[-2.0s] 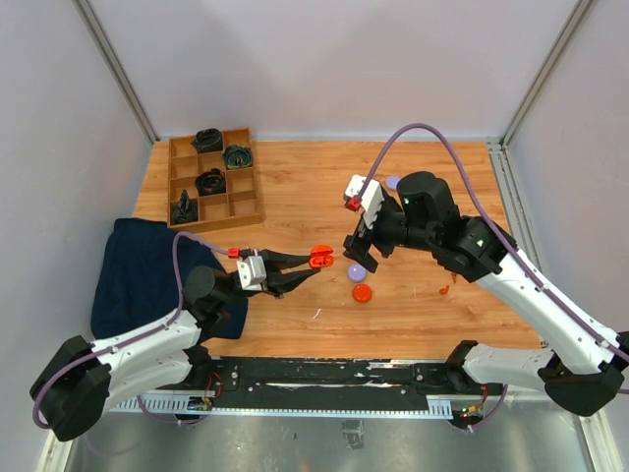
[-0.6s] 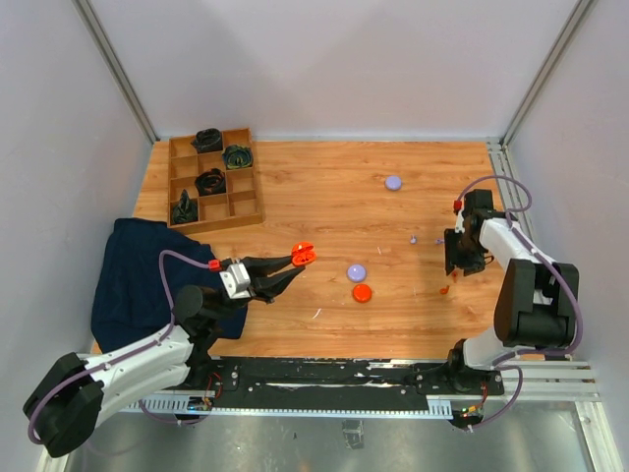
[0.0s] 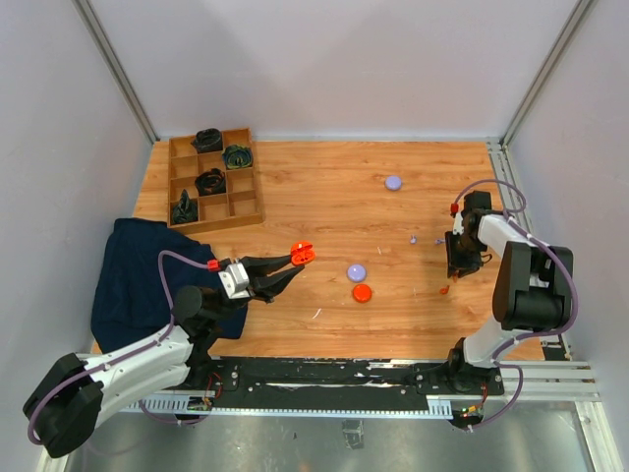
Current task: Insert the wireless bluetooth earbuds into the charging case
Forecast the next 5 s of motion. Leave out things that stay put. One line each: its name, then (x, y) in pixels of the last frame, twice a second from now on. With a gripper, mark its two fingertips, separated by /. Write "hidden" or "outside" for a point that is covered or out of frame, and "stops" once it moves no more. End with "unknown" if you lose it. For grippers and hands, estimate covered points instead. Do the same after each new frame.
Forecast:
orange earbud: (454, 276) (452, 277) (437, 259) (398, 250) (360, 242) (335, 242) (321, 250) (311, 255) (308, 255) (305, 254) (302, 255)
robot's right gripper: (450, 275)/(459, 276) (448, 273)/(454, 274) (433, 253)/(438, 254) (391, 236)/(395, 235) (353, 236)/(357, 232) (324, 249)/(327, 244) (314, 248)/(317, 243) (310, 253)/(313, 248) (309, 257)/(317, 244) (326, 256)/(343, 237) (376, 260)/(401, 250)

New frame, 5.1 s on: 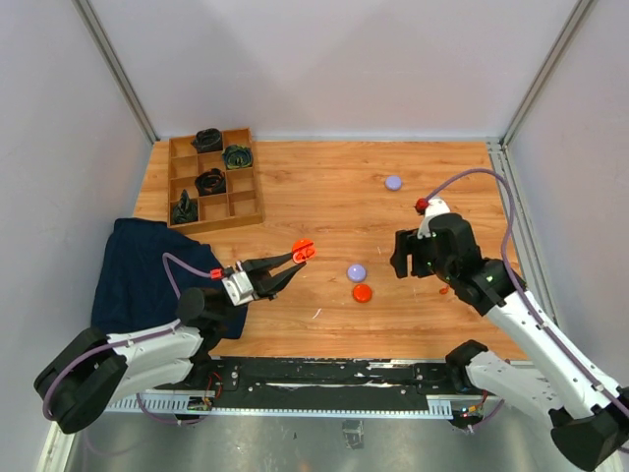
orange earbud: (444, 289) hidden hidden hidden hidden (443, 276) (443, 276) (443, 276) hidden hidden hidden
robot's right gripper: (392, 259)/(418, 254) (420, 273)/(446, 278) (424, 290)/(448, 298) (418, 278)/(440, 286) (425, 265)/(446, 270) (437, 271)/(450, 273) (439, 274)/(446, 275) (437, 272)/(442, 273) (406, 251)/(410, 252) (368, 246)/(372, 244) (338, 251)/(341, 248)

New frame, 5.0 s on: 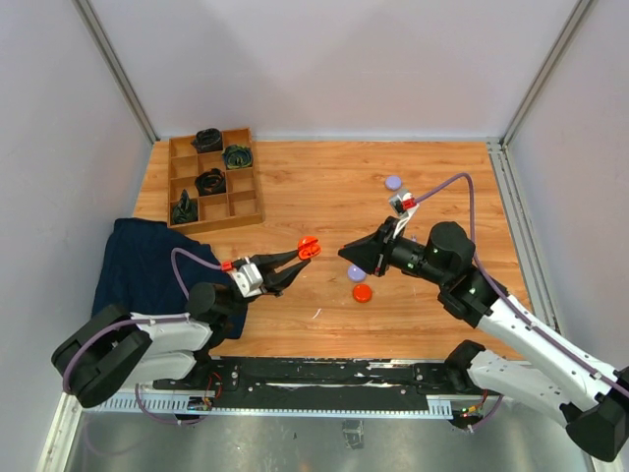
robot's right gripper: (339, 251)/(342, 248) (316, 254)/(318, 251) (311, 253)/(313, 250) (310, 255)/(313, 252) (312, 250)/(315, 248) (316, 249)/(318, 247) (316, 249)/(322, 245) (316, 251)/(325, 242) (313, 256)/(322, 246) (317, 259)/(330, 246) (314, 266)/(324, 253)

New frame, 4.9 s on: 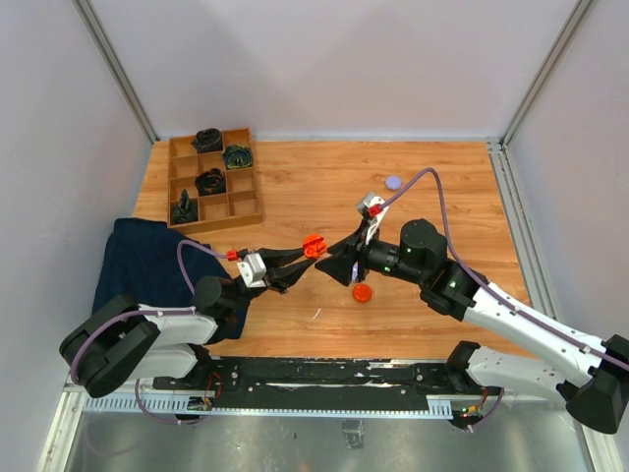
orange charging case: (314, 247) (314, 247) (314, 247) (313, 247) (316, 256) (318, 263) (321, 264) (327, 267) (332, 289) (335, 295) (335, 296)
robot's left gripper: (312, 249)/(316, 257) (313, 250)/(317, 257) (314, 251)/(317, 258) (311, 250)/(315, 257) (315, 260)/(318, 269) (318, 263)/(320, 271) (317, 264)/(320, 271) (323, 273)/(327, 275) (326, 296)/(331, 296) (324, 301)/(340, 300) (300, 285)/(328, 282)
robot's right gripper: (316, 264)/(326, 250) (310, 270)/(318, 257) (301, 270)/(308, 257) (308, 266)/(317, 243) (313, 273)/(323, 241) (314, 287)/(318, 257) (322, 285)/(328, 253) (340, 279)/(359, 257) (347, 276)/(368, 257) (354, 269)/(377, 253) (364, 246)/(390, 237)

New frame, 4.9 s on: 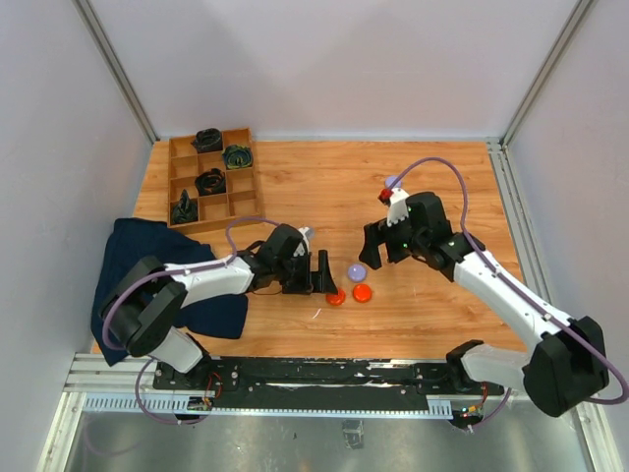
purple charging case: (393, 183) (393, 183) (393, 183) (395, 189) (397, 197) hidden hidden hidden (325, 237) (324, 240) (325, 243)
robot's left gripper: (309, 292)/(336, 290) (277, 258)/(305, 255) (256, 227)/(288, 229) (244, 219)/(276, 219) (251, 219)/(280, 219) (265, 229)/(290, 226) (282, 233)/(301, 228) (299, 240)/(317, 236) (306, 242)/(320, 240) (316, 242)/(325, 241) (320, 243)/(324, 244)
robot's right gripper: (360, 257)/(385, 245) (376, 218)/(403, 213) (381, 185)/(405, 183) (384, 182)/(403, 181) (389, 196)/(404, 195) (377, 204)/(394, 201) (340, 228)/(355, 220) (321, 242)/(335, 229) (315, 245)/(327, 230) (313, 248)/(324, 233) (312, 252)/(325, 233)

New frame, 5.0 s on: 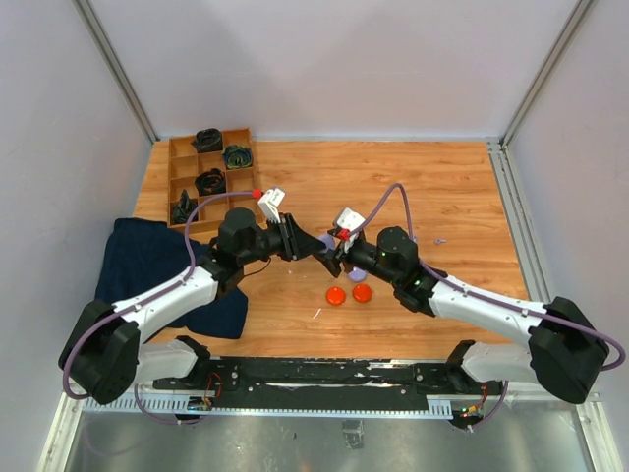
purple charging case: (325, 243) (323, 248) (329, 255) (331, 260) stops
robot's left gripper: (320, 243)/(324, 244) (319, 246)/(323, 249) (326, 248)/(329, 254) (326, 257)/(328, 265) (327, 259)/(329, 267) (328, 262)/(330, 270) (321, 259)/(328, 280) (325, 256)/(331, 276) (331, 258)/(334, 271) stops
robot's right gripper: (312, 254)/(326, 233) (326, 254)/(337, 222) (333, 270)/(337, 241) (333, 272)/(333, 253) (332, 274)/(331, 258) (332, 271)/(331, 262) (335, 268)/(335, 259) stops

